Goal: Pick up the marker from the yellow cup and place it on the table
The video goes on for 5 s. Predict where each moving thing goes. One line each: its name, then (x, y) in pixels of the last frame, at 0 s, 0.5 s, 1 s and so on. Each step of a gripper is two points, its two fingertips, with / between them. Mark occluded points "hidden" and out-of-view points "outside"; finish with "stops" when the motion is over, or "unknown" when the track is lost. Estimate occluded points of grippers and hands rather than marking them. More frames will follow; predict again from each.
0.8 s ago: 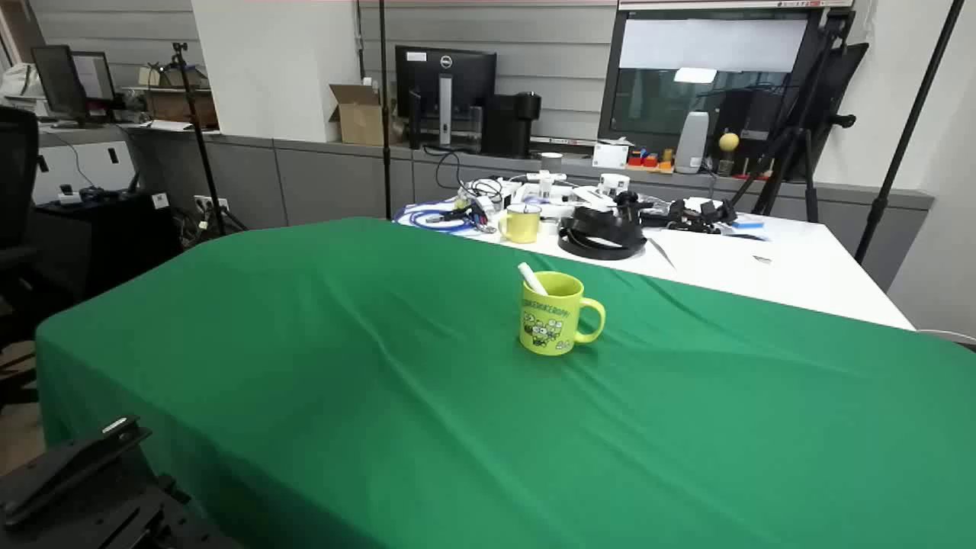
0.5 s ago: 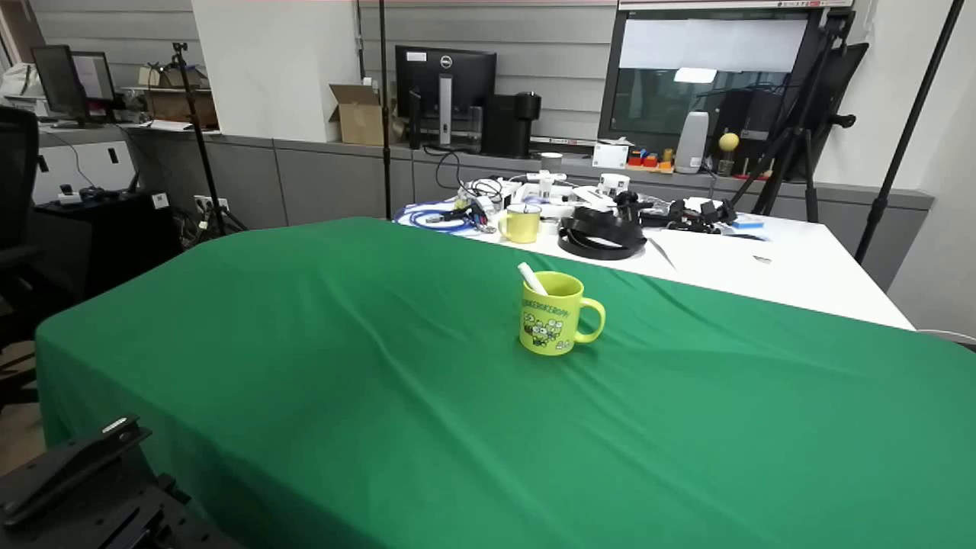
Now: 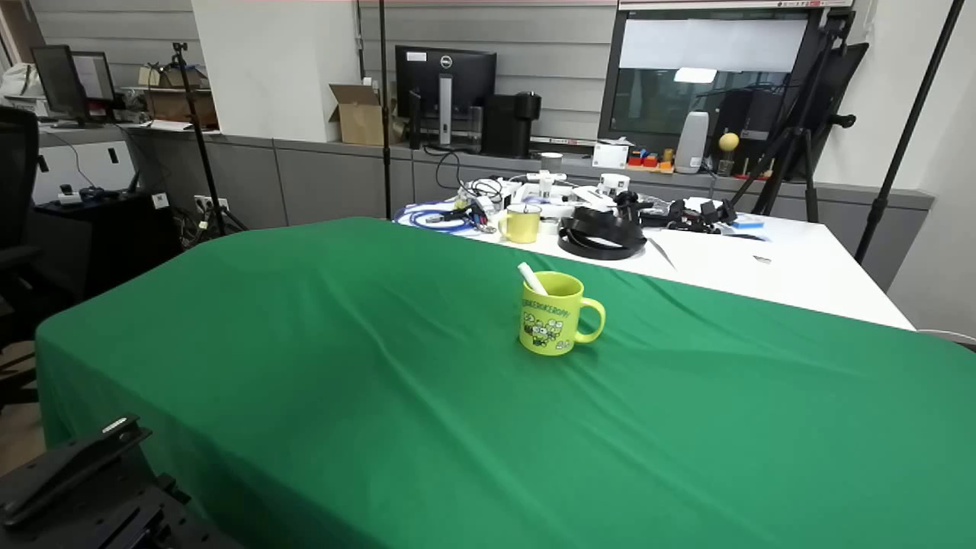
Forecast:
gripper: outside outside/(500, 12) (570, 96)/(496, 114) (580, 124)/(515, 145) (583, 123)/(519, 148) (543, 179)/(486, 197) (524, 215)/(470, 225) (536, 236)/(482, 246) (550, 246)/(495, 257) (559, 248)/(504, 260) (563, 251)/(508, 263)

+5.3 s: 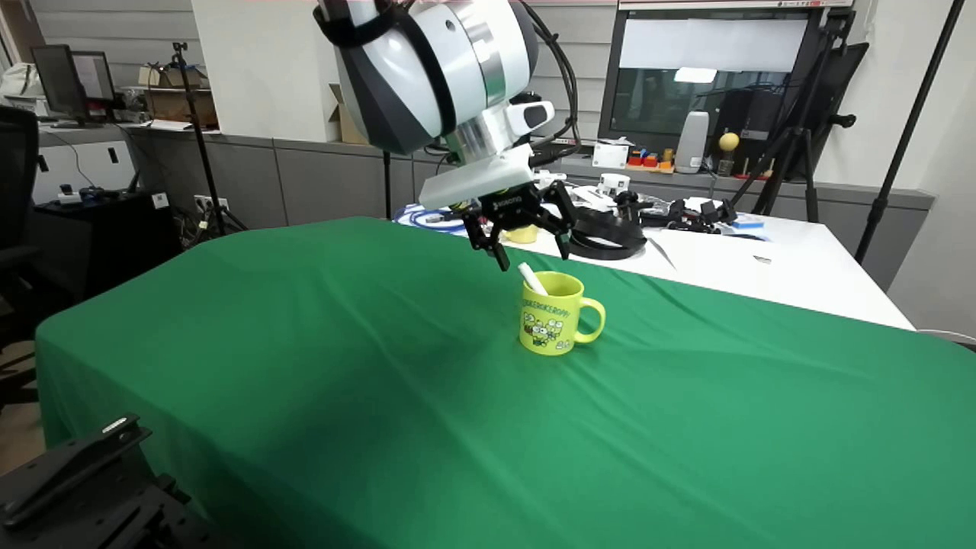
white marker with blue cap: (546, 297) (546, 297) (548, 297) (552, 297) (551, 277) (550, 240) (529, 220) (478, 223) (439, 272) (402, 332) (401, 345)
gripper: (563, 254)/(508, 264) (560, 259)/(510, 267) (546, 268)/(525, 271) (546, 268)/(535, 270) (551, 252)/(541, 254) (553, 211)/(543, 213) (549, 169)/(539, 170) (495, 183)/(485, 183) (431, 249)/(420, 248) (414, 302)/(402, 300) (418, 311)/(407, 309)

